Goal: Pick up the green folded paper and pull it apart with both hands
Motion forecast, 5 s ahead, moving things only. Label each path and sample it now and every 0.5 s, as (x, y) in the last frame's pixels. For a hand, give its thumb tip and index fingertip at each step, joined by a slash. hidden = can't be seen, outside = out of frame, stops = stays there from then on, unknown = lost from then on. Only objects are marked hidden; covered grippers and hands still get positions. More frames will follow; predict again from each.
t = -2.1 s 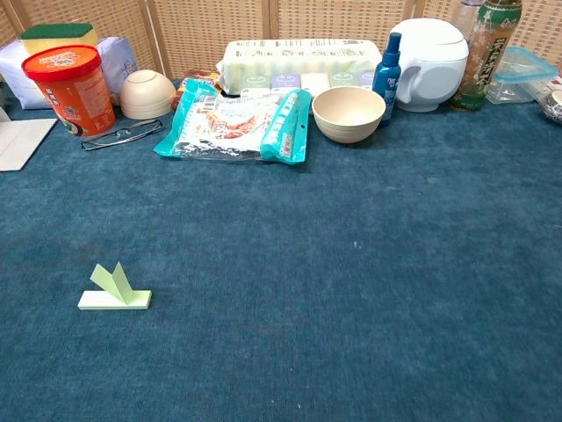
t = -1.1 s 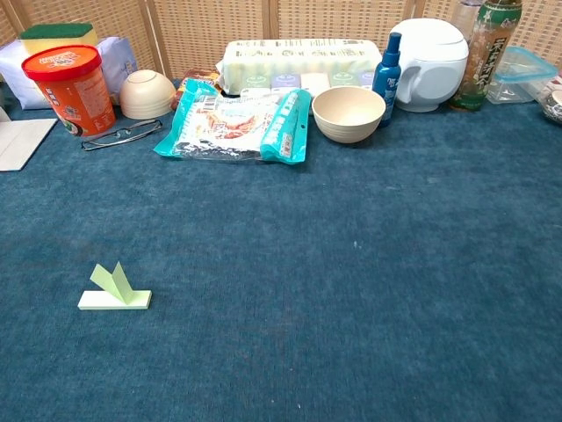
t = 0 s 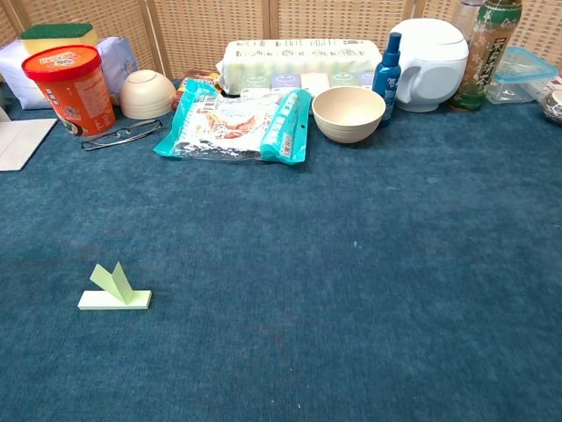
green sticky note pad: (115, 300) (115, 300) (115, 300) (115, 300) (115, 300) (115, 300) (115, 300) (111, 303) (108, 288) (90, 204) (133, 165)
green folded paper strip: (113, 282) (113, 282) (113, 282) (113, 282) (113, 282) (113, 282) (113, 282) (107, 288) (104, 273) (81, 183) (125, 142)
left robot hand: outside outside (19, 272)/(33, 246) (58, 295)/(76, 269) (79, 305)/(95, 278) (88, 309)/(104, 279) (91, 312)/(106, 282) (90, 316)/(100, 285) (85, 297)/(97, 266) (68, 211)/(81, 180) (110, 168)/(129, 140)

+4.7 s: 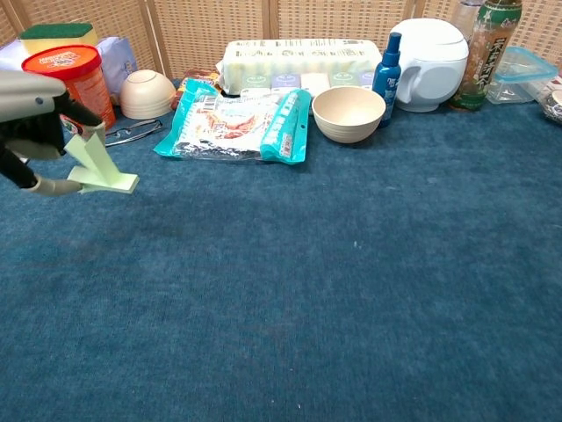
green sticky note pad: (103, 180) (154, 155) (203, 135) (231, 121) (245, 131) (260, 150) (269, 154) (275, 158) (281, 163) stops
green folded paper strip: (94, 157) (145, 131) (199, 113) (231, 98) (247, 107) (265, 127) (274, 132) (281, 137) (286, 142) stops
left robot hand: (80, 186)/(95, 156) (130, 156)/(151, 130) (179, 132)/(204, 108) (205, 117)/(231, 94) (220, 127)/(247, 104) (237, 144)/(264, 122) (245, 148)/(272, 126) (251, 152)/(278, 130) (256, 157)/(284, 134) stops
right robot hand: outside outside (527, 171)/(496, 106) (462, 154)/(436, 104) (425, 145)/(407, 113) (395, 156)/(376, 105) (381, 158)/(362, 127) (353, 170)/(331, 131) (332, 168)/(310, 129) (320, 168)/(299, 127) (319, 167)/(294, 127)

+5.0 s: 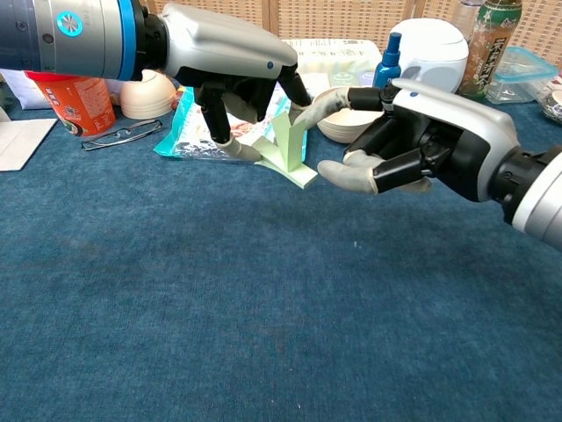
green folded paper strip: (290, 142) (284, 145) (282, 143) (284, 145) (286, 146) (289, 149) (290, 151) (293, 152) (299, 151) (303, 150) (308, 155)
left robot hand: (260, 157)/(287, 134) (264, 160)/(288, 137) (257, 158)/(281, 135) (261, 159)/(285, 137) (263, 158)/(284, 137) (262, 157)/(279, 139) (262, 159)/(280, 142) (264, 163)/(284, 146) stops
right robot hand: (319, 167)/(294, 127) (306, 168)/(282, 129) (321, 165)/(299, 126) (312, 169)/(290, 129) (309, 172)/(286, 132) (310, 172)/(288, 136) (308, 170)/(287, 136) (304, 170)/(283, 136) (302, 173)/(281, 140) (304, 173)/(287, 148) (306, 171)/(295, 153)

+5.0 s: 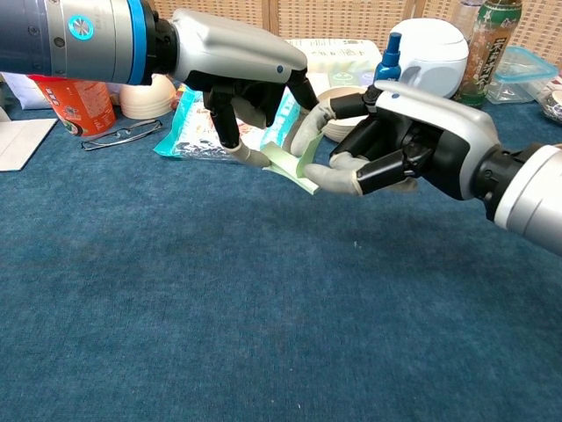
green sticky note pad: (292, 168) (293, 171) (294, 170) (292, 173) (280, 173) (255, 192) (250, 201) (256, 198) stops
green folded paper strip: (308, 155) (312, 158) (318, 158) (318, 159) (319, 158) (326, 162) (357, 166) (358, 212) (347, 242) stops
left robot hand: (270, 163)/(286, 149) (270, 164)/(288, 152) (270, 165)/(289, 154) (269, 169)/(288, 157) (254, 174)/(272, 160) (237, 170)/(249, 165) (205, 157)/(212, 158) (163, 137)/(175, 135) (70, 117)/(99, 97) outside outside
right robot hand: (306, 171)/(295, 153) (305, 164)/(302, 154) (303, 161)/(308, 155) (303, 161)/(311, 156) (309, 160)/(317, 154) (318, 158)/(328, 152) (349, 159)/(360, 153) (386, 165)/(377, 115) (447, 159)/(426, 78) outside outside

